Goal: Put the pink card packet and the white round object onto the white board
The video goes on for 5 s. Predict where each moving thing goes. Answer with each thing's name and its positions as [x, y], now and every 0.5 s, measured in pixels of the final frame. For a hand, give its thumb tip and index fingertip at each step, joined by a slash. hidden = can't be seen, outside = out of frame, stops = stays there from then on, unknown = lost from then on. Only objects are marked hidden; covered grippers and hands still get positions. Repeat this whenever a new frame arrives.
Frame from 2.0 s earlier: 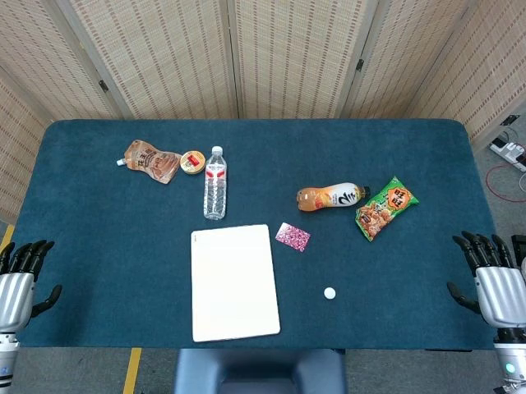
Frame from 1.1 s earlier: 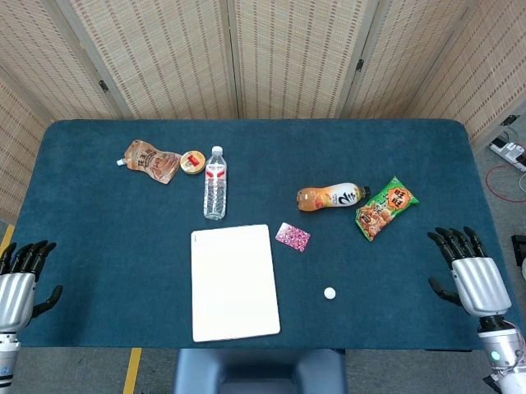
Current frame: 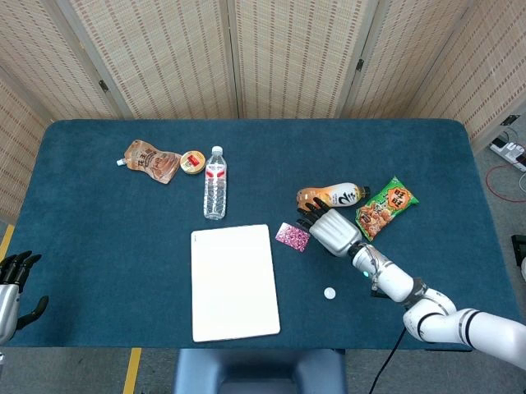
pink card packet: [293, 236] [293, 236] [293, 236] [293, 236] [293, 236] [293, 236] [293, 236] [293, 236] [287, 240] [256, 258] [240, 265]
right robot hand: [307, 236]/[298, 221] [290, 236]/[281, 224] [286, 238]/[278, 228] [285, 238]/[277, 228] [285, 238]/[277, 227] [285, 238]/[276, 229] [285, 238]/[277, 229] [285, 238]/[278, 230] [277, 243]/[270, 234] [246, 263]/[238, 255] [235, 268]/[219, 254]

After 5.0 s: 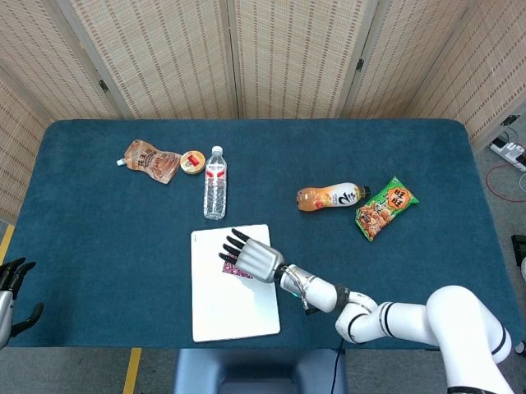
white round disc: hidden [330, 293] hidden [330, 293] [330, 293] [330, 293] [328, 292] [294, 281] [250, 268] [237, 261] [238, 262]
left robot hand: [41, 304]/[35, 263] [47, 300]/[42, 260] [54, 299]/[49, 259] [53, 300]/[48, 260] [53, 300]/[48, 260] [53, 300]/[48, 260] [53, 300]/[48, 261] [48, 302]/[44, 262] [43, 304]/[38, 264] [41, 304]/[37, 263] [47, 299]/[42, 259]
right robot hand: [235, 268]/[219, 254] [279, 268]/[266, 257] [328, 300]/[306, 280] [332, 299]/[317, 285] [330, 296]/[318, 284] [330, 295]/[316, 283] [328, 295]/[314, 282] [296, 284]/[282, 270] [253, 272]/[240, 260] [240, 261]/[228, 249] [281, 252]/[266, 231]

